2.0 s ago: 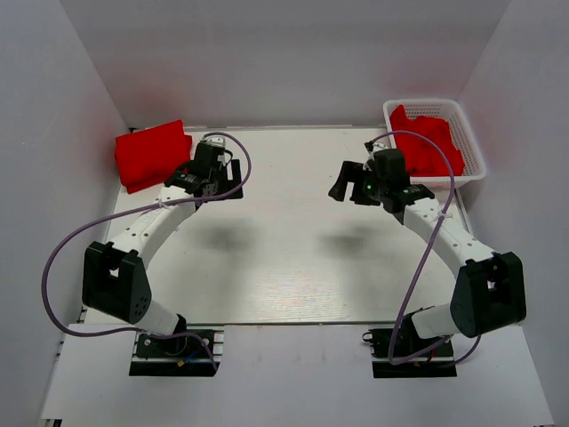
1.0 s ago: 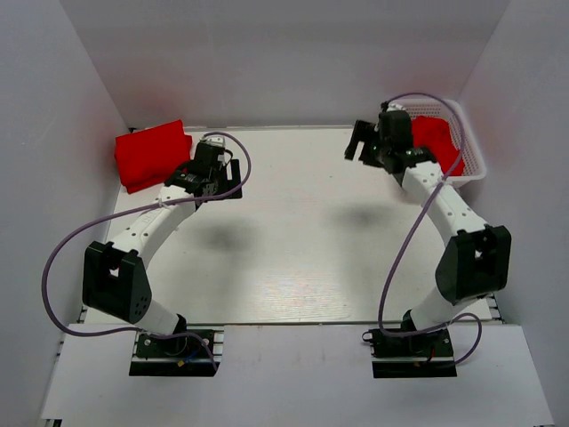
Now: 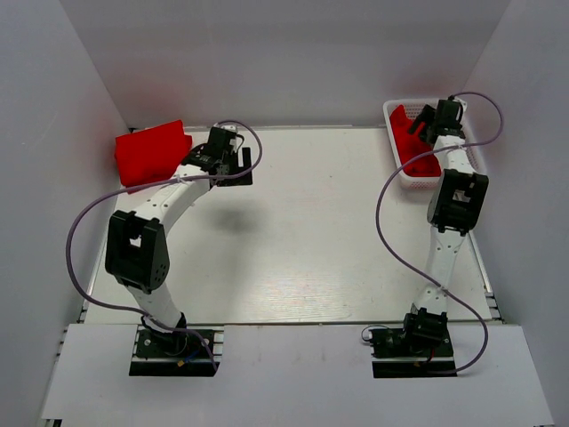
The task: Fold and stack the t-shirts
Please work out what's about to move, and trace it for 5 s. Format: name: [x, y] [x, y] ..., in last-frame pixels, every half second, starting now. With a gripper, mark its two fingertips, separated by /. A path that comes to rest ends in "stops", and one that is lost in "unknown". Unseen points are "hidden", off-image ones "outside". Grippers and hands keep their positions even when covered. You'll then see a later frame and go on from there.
red t-shirt: [426, 145] [426, 145] [425, 143] [429, 129] [417, 102] [363, 101] [313, 184] [309, 207] stops
robot's left gripper: [219, 181]/[247, 181] [221, 183]/[249, 182] [221, 184]/[248, 183] [215, 182]/[243, 181] [208, 178]/[237, 177] [200, 179]/[231, 178] [189, 187]/[221, 182] [194, 195]/[224, 191] [192, 180]/[224, 177] [236, 194]/[261, 201] [254, 220]/[273, 227]
robot's right gripper: [414, 131]/[434, 143] [412, 128]/[423, 137] [416, 131]/[416, 131] [439, 91]/[439, 91] [461, 23]/[461, 23] [388, 19]/[388, 19] [323, 128]/[323, 128] [318, 177]/[339, 176] [344, 144]/[371, 143] [348, 164]/[375, 167] [349, 194]/[376, 199]

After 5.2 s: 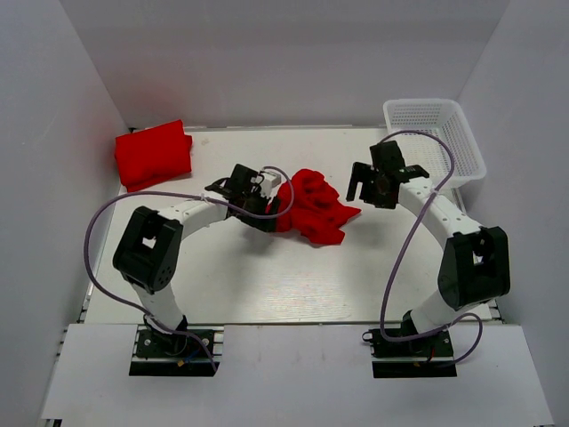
red t-shirt: [309, 208] [309, 208] [310, 208] [310, 207] [308, 205] [304, 191] [313, 142] [322, 127] [308, 166] [298, 216] [284, 210]
robot's left gripper: [258, 222]/[275, 230] [270, 225]/[270, 225] [270, 216]/[270, 216] [267, 214]/[267, 214] [264, 211]/[264, 211] [242, 161]/[242, 161] [172, 92]/[172, 92] [100, 49]/[100, 49] [76, 58]/[76, 58] [185, 135]/[185, 135] [203, 162]/[203, 162]
robot's right gripper: [349, 199]/[376, 204] [350, 201]/[376, 208] [346, 208]/[369, 217] [345, 208]/[361, 215] [350, 214]/[350, 214] [381, 159]/[381, 159] [462, 97]/[462, 97] outside outside [438, 131]/[438, 131] [387, 139]/[387, 139]

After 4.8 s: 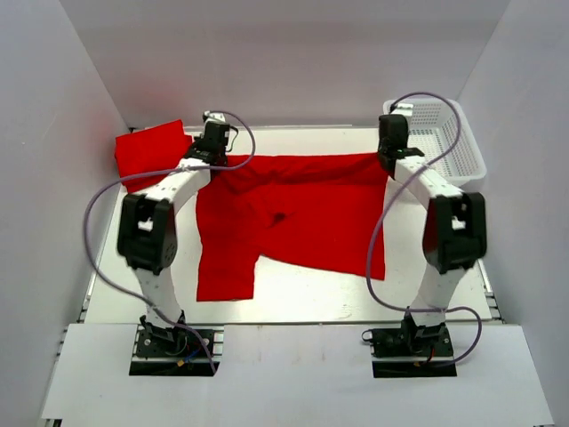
red t-shirt: [284, 217] [284, 201] [284, 201] [284, 201] [284, 201] [284, 201] [284, 201] [284, 200] stops
robot's left gripper: [202, 161]/[202, 161] [202, 148]/[205, 148] [193, 139]/[218, 141] [218, 150]/[244, 157] [262, 190]/[283, 205] [271, 197]/[273, 199] [273, 180]/[273, 180] [259, 141]/[259, 141] [249, 107]/[249, 107] [269, 105]/[269, 105] [255, 88]/[276, 103]
robot's right gripper: [394, 151]/[394, 151] [381, 126]/[381, 126] [363, 120]/[388, 120] [355, 137]/[382, 138] [353, 208]/[379, 212] [355, 209]/[380, 213] [351, 220]/[376, 224] [350, 218]/[375, 221] [348, 208]/[372, 211] stops

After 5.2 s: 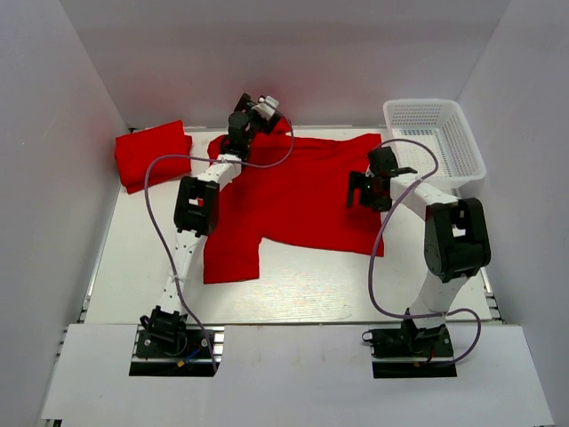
red t-shirt: [284, 196] [284, 196] [284, 196] [284, 196] [284, 196] [284, 196] [284, 197] [284, 198] [284, 199] [285, 201] [288, 209]
robot's left gripper: [252, 98]/[272, 112] [230, 110]/[257, 114] [200, 259]/[228, 250] [196, 284]/[222, 269] [199, 284]/[218, 271] [215, 267]/[215, 267] [210, 277]/[210, 277] [214, 282]/[214, 282] [216, 286]/[216, 286] [216, 287]/[216, 287] [211, 290]/[211, 290]
robot's right gripper: [348, 206]/[372, 210] [352, 202]/[377, 208] [363, 228]/[388, 237] [365, 228]/[390, 238] [365, 230]/[390, 240] [366, 230]/[391, 240] [368, 234]/[393, 245] [371, 240]/[396, 253] [371, 245]/[394, 258] [381, 252]/[381, 252] [389, 272]/[389, 272]

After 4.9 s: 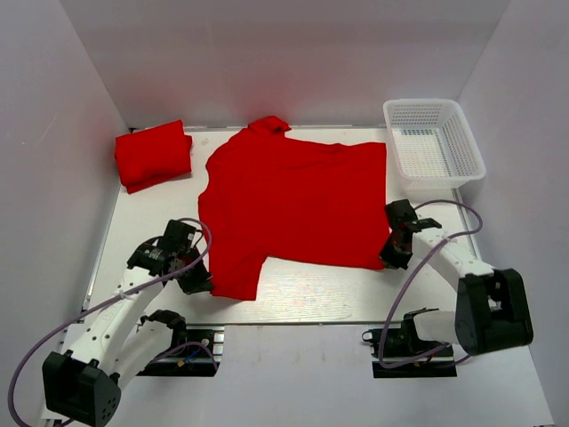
red t-shirt: [286, 205] [292, 217] [295, 209] [297, 199] [296, 195] stops
robot's left gripper: [213, 287]/[213, 287] [209, 286]/[209, 286] [223, 223]/[223, 223] [218, 175]/[218, 175] [223, 168]/[223, 168] [229, 161]/[231, 161] [212, 160]/[238, 160] [194, 201]/[221, 196] [192, 234]/[219, 226] [188, 229]/[213, 219] [205, 227]/[205, 227]
robot's right gripper: [387, 265]/[387, 265] [395, 285]/[395, 285] [396, 251]/[396, 251] [399, 232]/[399, 232] [397, 217]/[397, 217] [398, 214]/[398, 214] [381, 208]/[407, 216] [377, 224]/[404, 232] [376, 234]/[402, 242] [375, 232]/[401, 242] [373, 230]/[397, 241]

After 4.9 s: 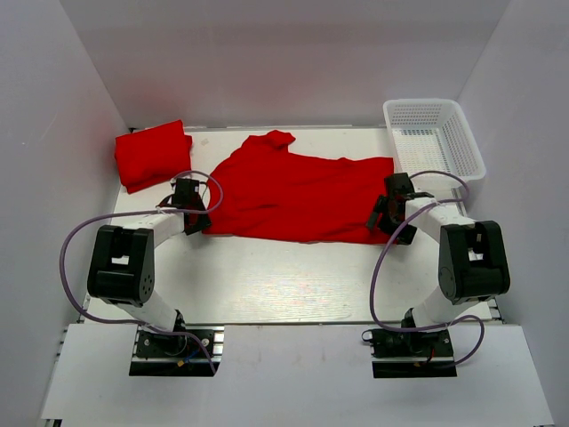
red t-shirt: [296, 194] [296, 194] [296, 195] [295, 204] [290, 226] stops
robot's left gripper: [199, 229]/[208, 225] [205, 227]/[205, 227] [204, 228]/[204, 228] [197, 242]/[197, 242] [186, 284]/[193, 280] [180, 224]/[208, 212] [223, 246]/[249, 243] [222, 252]/[242, 250] [230, 253]/[233, 253] [231, 251]/[231, 251] [235, 226]/[235, 226]
robot's right gripper: [373, 231]/[398, 241] [374, 227]/[398, 239] [384, 231]/[401, 241] [392, 244]/[392, 244] [387, 259]/[402, 268] [392, 231]/[419, 244] [384, 224]/[411, 236] [384, 226]/[410, 238] stops

